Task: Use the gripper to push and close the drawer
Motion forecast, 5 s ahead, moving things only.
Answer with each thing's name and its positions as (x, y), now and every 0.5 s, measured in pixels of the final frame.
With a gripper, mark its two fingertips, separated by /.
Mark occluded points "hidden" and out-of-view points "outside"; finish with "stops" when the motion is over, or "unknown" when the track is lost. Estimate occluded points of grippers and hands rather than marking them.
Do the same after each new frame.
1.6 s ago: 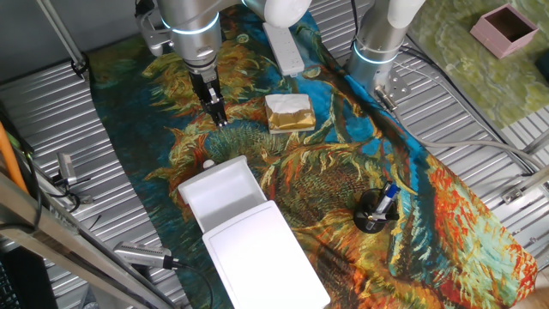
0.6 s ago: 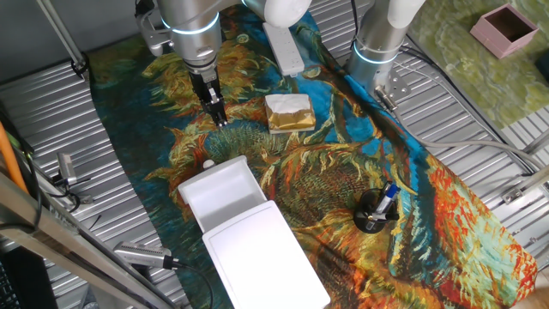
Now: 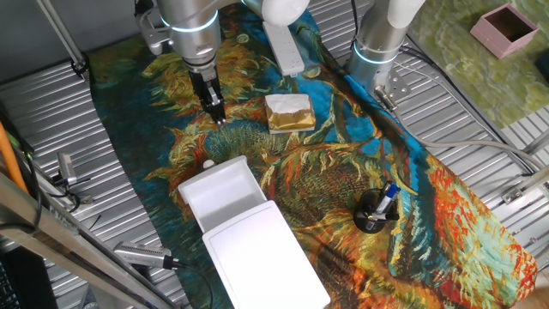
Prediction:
gripper: (219, 124)/(206, 101) (216, 120)/(209, 108) (212, 114)/(212, 114) (212, 114)/(212, 114) (212, 114)/(212, 114) (212, 114)/(212, 114) (213, 114)/(213, 114) (213, 113)/(213, 113) (194, 109)/(194, 109) (176, 107)/(176, 107) (175, 123)/(175, 123)

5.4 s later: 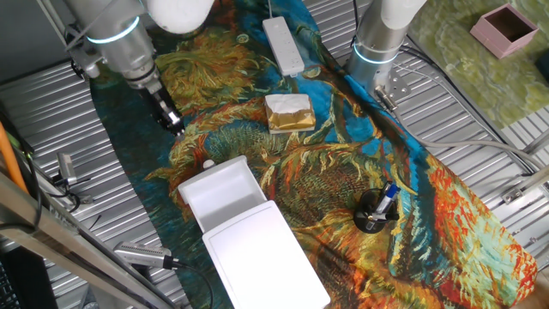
gripper: (179, 137)/(179, 137) (183, 152)/(177, 145) (181, 167)/(174, 158) (184, 178)/(178, 168) (184, 182)/(179, 172) (187, 187)/(183, 177) (189, 190)/(185, 179) stops

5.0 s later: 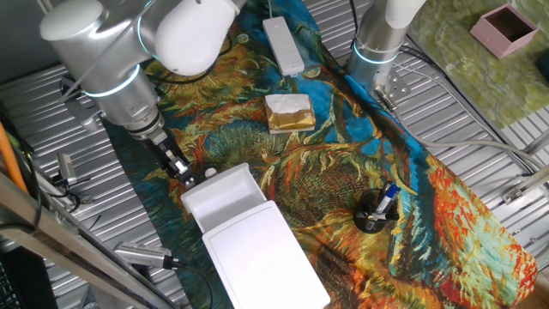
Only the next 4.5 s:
white plastic drawer: (238, 224) (238, 224) (238, 224) (239, 226) (244, 234) (250, 245) (256, 256) (260, 263) stops
gripper: (190, 186)/(185, 182) (189, 187)/(184, 183) (190, 185)/(186, 181) (194, 189)/(185, 182) (198, 202)/(189, 193) (204, 216)/(193, 203) (208, 223)/(197, 209) (212, 230)/(202, 214) (214, 233)/(205, 217) (209, 221)/(196, 207)

